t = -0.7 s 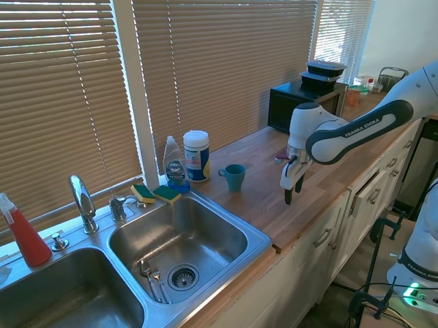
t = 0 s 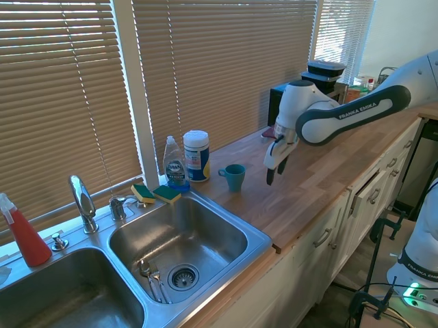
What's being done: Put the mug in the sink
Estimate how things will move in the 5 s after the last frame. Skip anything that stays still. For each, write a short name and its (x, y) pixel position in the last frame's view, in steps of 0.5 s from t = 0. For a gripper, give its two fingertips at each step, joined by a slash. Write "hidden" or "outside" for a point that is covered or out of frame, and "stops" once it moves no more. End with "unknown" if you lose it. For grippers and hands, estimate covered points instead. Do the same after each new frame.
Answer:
teal mug: (234, 178) (234, 178) (234, 178) (234, 178) (234, 178) (233, 178) (223, 182) (200, 193) (193, 216) (187, 238) (188, 251)
gripper: (278, 174)/(269, 185) (247, 166)/(235, 175) (234, 174)/(221, 182) (232, 181)/(219, 189) (231, 182)/(221, 188) (228, 184)/(224, 187) (218, 185)/(218, 185) (191, 201)/(191, 201) (181, 234)/(181, 234) (180, 247)/(180, 247) (182, 261)/(181, 261)

